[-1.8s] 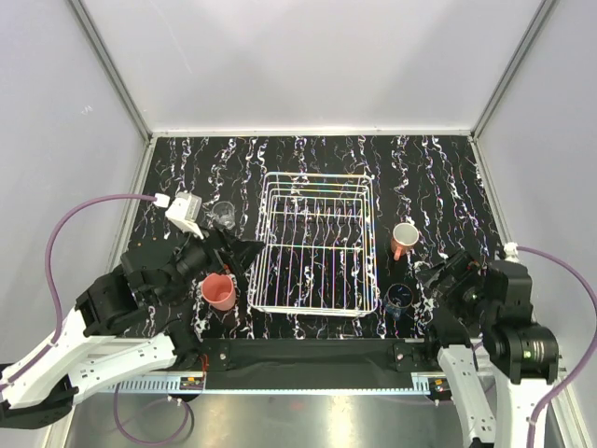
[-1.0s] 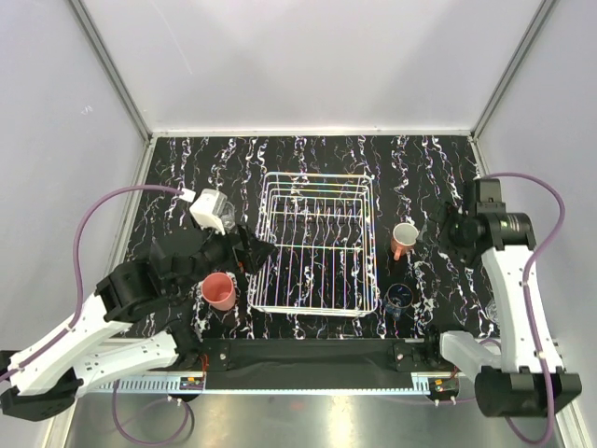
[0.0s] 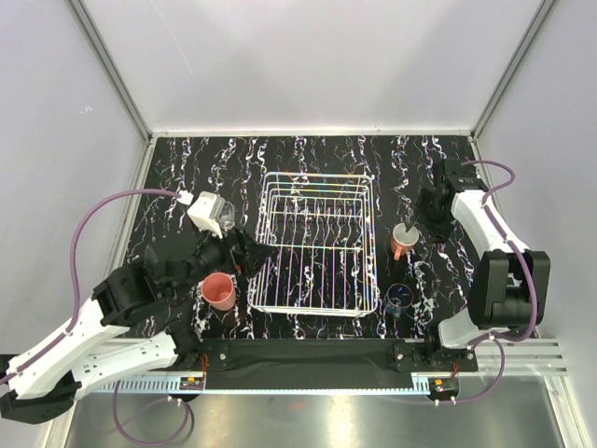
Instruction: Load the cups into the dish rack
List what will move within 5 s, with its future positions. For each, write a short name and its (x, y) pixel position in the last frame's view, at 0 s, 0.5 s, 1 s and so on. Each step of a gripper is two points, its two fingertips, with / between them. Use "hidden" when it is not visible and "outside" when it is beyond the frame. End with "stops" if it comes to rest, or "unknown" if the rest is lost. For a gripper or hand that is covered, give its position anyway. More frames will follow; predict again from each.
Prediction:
orange mug with handle: (404, 240) (402, 237) (404, 224) (390, 201) (383, 235) (378, 257) stops
robot's left gripper: (243, 237)/(273, 247) (249, 242)/(278, 252) (256, 247)/(282, 257) (304, 255)/(320, 257) (339, 256)/(342, 250) (352, 261)/(354, 255) (359, 262)/(360, 260) (363, 260)/(365, 258) (367, 257)/(369, 255) stops
robot's right gripper: (409, 231)/(429, 242) (408, 237)/(416, 242) (416, 231)/(418, 232) (402, 201)/(403, 202) (385, 231)/(385, 229) (383, 245)/(384, 244) stops

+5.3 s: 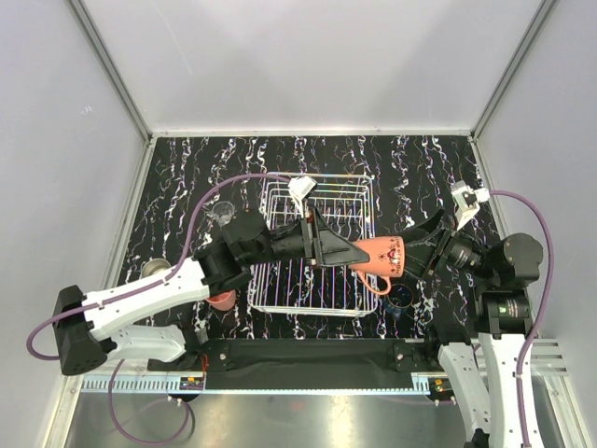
orange mug with handle: (377, 259) (320, 247) (285, 267) (276, 274) (273, 281) (272, 286) (273, 287) stops
robot's left gripper: (365, 255)/(368, 254) (303, 243)/(316, 244) (267, 262)/(287, 264) (265, 267)/(285, 268) (263, 274)/(283, 275) (261, 281)/(281, 282) (261, 281)/(281, 282) (258, 283)/(288, 284) (254, 254)/(284, 254) (206, 207)/(232, 198) (215, 203)/(231, 196)
robot's right gripper: (381, 250)/(384, 237) (385, 238)/(401, 238) (392, 242)/(412, 247) (393, 244)/(414, 250) (391, 245)/(411, 253) (392, 245)/(412, 254) (403, 252)/(425, 268) (404, 256)/(426, 272) (402, 256)/(425, 273) (399, 255)/(423, 273) (396, 254)/(420, 270)

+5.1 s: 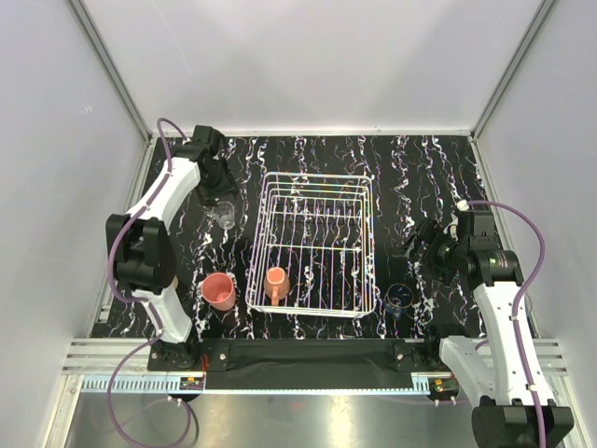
small clear glass: (224, 215) (224, 215) (221, 216) (253, 197) (286, 177) (300, 175) (304, 184) (305, 186) (316, 184) (332, 181) (344, 184)
robot's left gripper: (217, 204)/(233, 197) (222, 210)/(237, 203) (231, 213)/(232, 212) (237, 184)/(237, 184) (287, 173)/(287, 173) (296, 173)/(296, 173) (302, 184)/(302, 184) (303, 185)/(301, 185) (298, 180)/(294, 177) (264, 180)/(280, 173) (258, 183)/(275, 175)
robot's right gripper: (395, 254)/(419, 270) (395, 254)/(419, 269) (391, 255)/(415, 270) (379, 244)/(398, 257) (324, 214)/(339, 221) (306, 200)/(320, 200) (305, 184)/(318, 180) (306, 185)/(314, 182) (319, 188)/(332, 190) (327, 176)/(345, 178) (340, 181)/(357, 181)

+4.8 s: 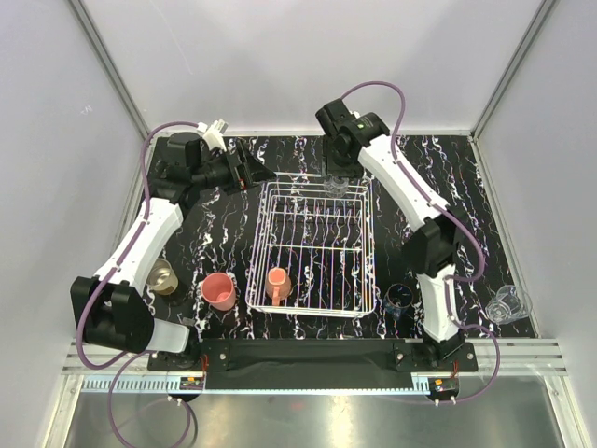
small clear glass: (337, 183) (350, 185) (346, 194) (344, 199) stops
robot's left gripper: (258, 183)/(275, 175) (258, 183)/(275, 175) (258, 183)/(275, 174) (258, 183)/(275, 174) (259, 185)/(276, 176) (259, 185)/(276, 176) (259, 189)/(276, 181) (244, 210)/(269, 209) (182, 239)/(213, 230) (139, 263)/(167, 246) (156, 274)/(176, 260)
robot's right gripper: (331, 180)/(349, 180) (344, 184)/(361, 184) (339, 190)/(356, 190) (338, 198)/(355, 198) (334, 203)/(360, 203) (331, 190)/(359, 190) (355, 215)/(388, 224) (369, 229)/(401, 240) (371, 237)/(403, 248) (367, 237)/(398, 248) (361, 241)/(392, 249)

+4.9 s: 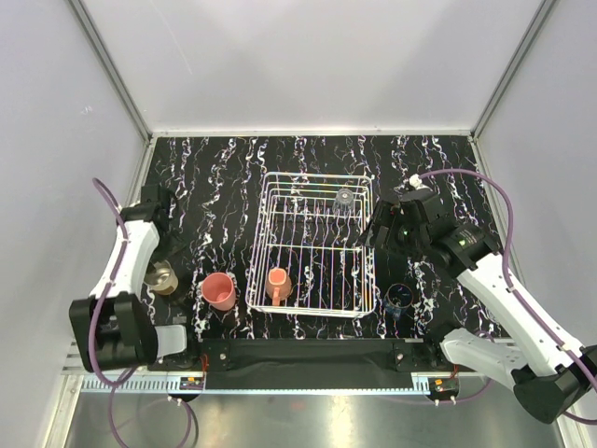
cream cup with brown band: (160, 276) (161, 278) (177, 233) (250, 202) (286, 209) (293, 215) (294, 216) (293, 218) (304, 213) (327, 228) (340, 247)
robot's left gripper: (154, 271)/(174, 256) (171, 274)/(173, 272) (182, 236)/(184, 235) (261, 187)/(262, 187) (296, 219)/(297, 220) (296, 224)/(297, 225) (297, 227)/(297, 229) (297, 227)/(297, 229) (286, 210)/(296, 224) (240, 203)/(265, 203) (238, 204)/(264, 204)
robot's right gripper: (361, 240)/(392, 249) (361, 242)/(392, 250) (365, 248)/(396, 257) (343, 236)/(370, 240) (317, 220)/(328, 217) (311, 213)/(315, 217) (296, 220)/(297, 223) (297, 217)/(298, 220) (300, 207)/(311, 214) (320, 223)/(343, 229) (333, 243)/(358, 245)

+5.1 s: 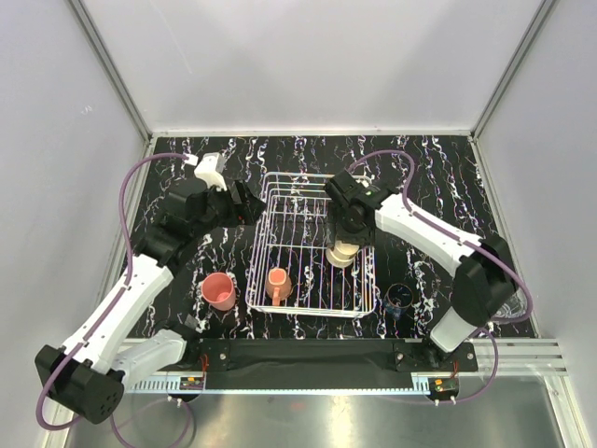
pink plastic cup: (218, 291) (218, 291) (218, 291) (218, 291) (218, 291) (218, 291) (218, 291) (216, 294) (204, 265) (258, 234) (309, 207)
robot's left gripper: (238, 204)/(264, 204) (236, 204)/(262, 203) (235, 205)/(261, 203) (232, 204)/(260, 201) (230, 215)/(258, 210) (209, 252)/(240, 239) (215, 270)/(233, 260) (218, 285)/(229, 278) (218, 263)/(218, 263) (274, 203)/(275, 203) (304, 213)/(304, 213)
robot's right gripper: (334, 246)/(359, 247) (338, 250)/(362, 251) (341, 254)/(366, 254) (331, 251)/(364, 250) (349, 231)/(382, 237) (352, 236)/(386, 241) (353, 239)/(388, 244) (354, 241)/(389, 245) (347, 244)/(381, 247) (320, 239)/(351, 240) (309, 240)/(334, 236)

